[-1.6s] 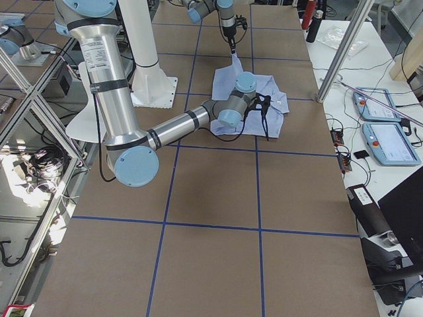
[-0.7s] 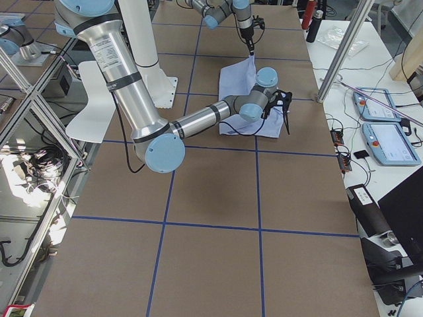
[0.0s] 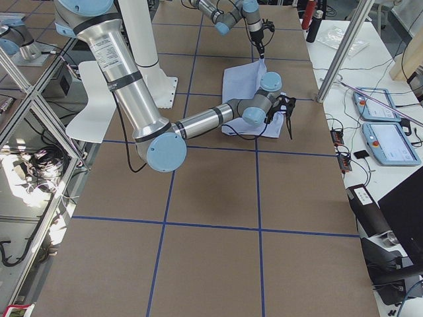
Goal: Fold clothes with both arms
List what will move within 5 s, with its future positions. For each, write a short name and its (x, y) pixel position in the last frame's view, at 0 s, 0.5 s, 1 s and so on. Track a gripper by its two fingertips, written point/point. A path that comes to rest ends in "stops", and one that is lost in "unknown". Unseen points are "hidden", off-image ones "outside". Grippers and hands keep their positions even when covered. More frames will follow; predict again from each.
robot's right gripper: (271, 119)/(271, 119) (276, 120)/(276, 120) (279, 121)/(279, 121) (279, 121)/(279, 122) (279, 119)/(279, 119) (282, 109)/(279, 122) (268, 104)/(265, 120) (249, 117)/(245, 132) (244, 121)/(241, 133) (240, 123)/(237, 135) (238, 126)/(237, 130)

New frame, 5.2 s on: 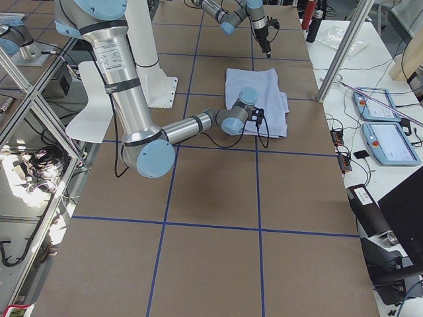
light blue shirt: (256, 104) (246, 108) (235, 112) (226, 116) (216, 119) (206, 123) stops
robot's left gripper: (265, 53)/(269, 58) (265, 51)/(269, 56) (264, 51)/(268, 55) (264, 50)/(268, 55) (264, 51)/(268, 55) (252, 56)/(255, 60) (229, 64)/(234, 67) (218, 74)/(224, 78) (214, 78)/(220, 82) (211, 80)/(216, 84) (212, 82)/(215, 85)
robot's right gripper: (237, 126)/(236, 127) (223, 121)/(223, 121) (200, 117)/(200, 118) (170, 114)/(170, 115) (162, 106)/(161, 110) (206, 87)/(205, 104) (226, 84)/(225, 101) stops

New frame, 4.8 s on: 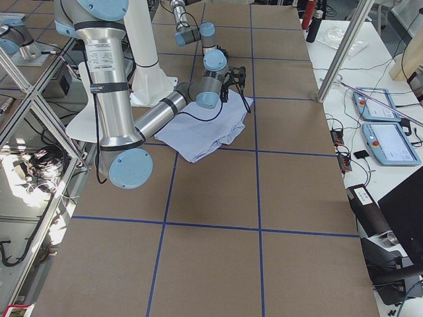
light blue shirt: (204, 124) (206, 122) (208, 120) (215, 115) (223, 109) (232, 105) (239, 103) stops
robot's left gripper: (211, 81)/(215, 85) (212, 83)/(214, 84) (216, 80)/(216, 81) (234, 71)/(235, 71) (248, 69)/(248, 69) (259, 74)/(259, 74) (273, 76)/(273, 76) (279, 77)/(279, 77) (282, 77)/(282, 77) (281, 75)/(284, 77) (271, 67)/(277, 69)

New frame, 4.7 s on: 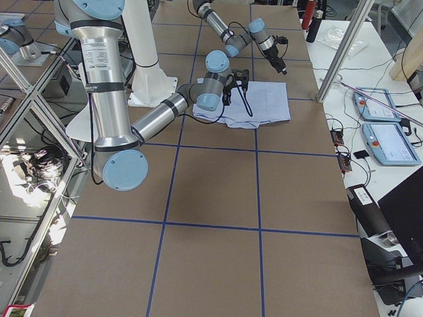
robot's left gripper: (280, 73)/(285, 75) (265, 63)/(270, 65) (239, 58)/(244, 61) (207, 69)/(212, 73) (200, 77)/(205, 82) (198, 79)/(202, 84) (199, 82)/(200, 84) (201, 81)/(202, 82) (204, 80)/(204, 80) stops
robot's right gripper: (231, 84)/(229, 102) (231, 88)/(230, 105) (226, 93)/(224, 110) (224, 91)/(222, 108) (223, 90)/(221, 107) (224, 91)/(221, 108) (225, 91)/(223, 108) (225, 91)/(223, 108) (224, 89)/(219, 105) (218, 88)/(212, 100) (212, 94)/(206, 105)

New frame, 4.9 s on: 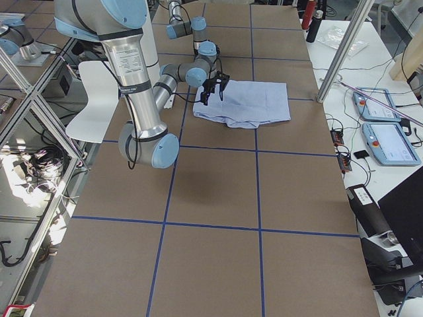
robot's right gripper: (213, 93)/(206, 105) (207, 97)/(199, 107) (204, 102)/(194, 111) (200, 106)/(190, 115) (201, 108)/(191, 116) (200, 108)/(191, 116) (200, 108)/(191, 116) (199, 110)/(194, 115) (199, 109)/(198, 110) (200, 110)/(198, 111) (203, 105)/(195, 112)

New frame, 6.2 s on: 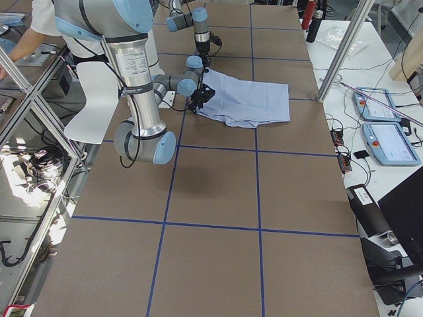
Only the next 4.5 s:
light blue shirt: (243, 100) (241, 101) (239, 101) (237, 102) (229, 99) (221, 96) (213, 93) (219, 95) (224, 96) (228, 97)
robot's left gripper: (207, 73)/(207, 73) (207, 72)/(207, 72) (207, 72)/(207, 72) (203, 70)/(203, 70) (187, 63)/(187, 63) (177, 54)/(177, 54) (184, 48)/(184, 48) (199, 55)/(199, 55) (212, 59)/(212, 60) (223, 66)/(223, 66)
robot's right gripper: (201, 108)/(195, 113) (199, 110)/(198, 110) (197, 105)/(197, 105) (190, 100)/(190, 101) (183, 91)/(183, 92) (176, 79)/(176, 80) (188, 81)/(187, 81) (207, 85)/(207, 85) (221, 90)/(221, 90) (230, 95)/(230, 95)

